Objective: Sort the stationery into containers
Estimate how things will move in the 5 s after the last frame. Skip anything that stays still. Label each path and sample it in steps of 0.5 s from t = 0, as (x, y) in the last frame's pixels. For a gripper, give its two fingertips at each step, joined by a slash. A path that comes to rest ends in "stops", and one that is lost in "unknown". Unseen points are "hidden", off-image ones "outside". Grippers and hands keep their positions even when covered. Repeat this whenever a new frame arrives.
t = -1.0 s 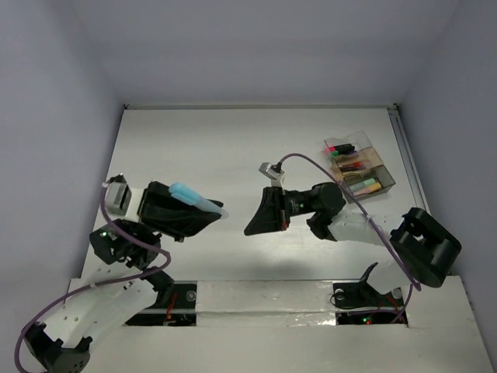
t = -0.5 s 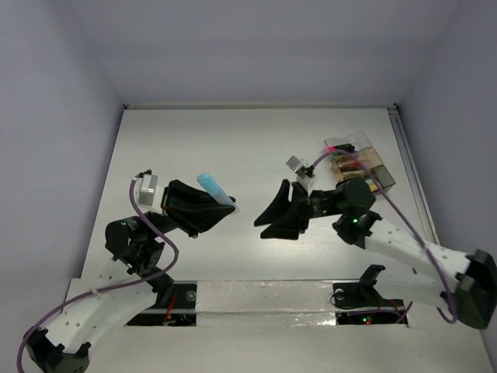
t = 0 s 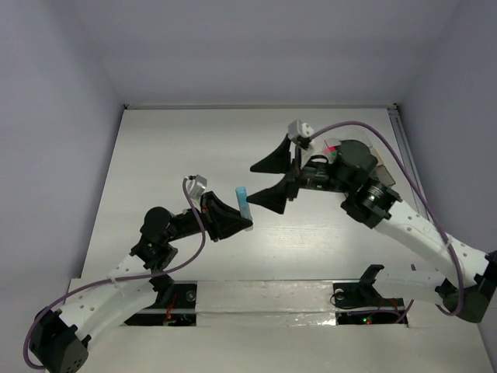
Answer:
light blue highlighter: (245, 208) (247, 210) (248, 210) (251, 212) (252, 209) (269, 195) (324, 161) (344, 175) (361, 187) stops
left gripper: (253, 224)/(249, 218) (255, 226)/(251, 221) (256, 225)/(252, 220) (258, 226)/(254, 221) (258, 222)/(251, 211) (254, 215)/(242, 199) (241, 210)/(223, 190) (232, 203)/(208, 187) (223, 197)/(195, 184) (221, 193)/(193, 180) (189, 163)/(158, 151)
right gripper: (246, 200)/(250, 169) (236, 197)/(239, 177) (236, 201)/(237, 190) (241, 203)/(243, 195) (242, 200)/(244, 192) (263, 185)/(263, 178) (331, 156)/(326, 146) (353, 168)/(349, 159) (372, 179)/(368, 168) (382, 159)/(371, 149) (381, 152)/(408, 147)

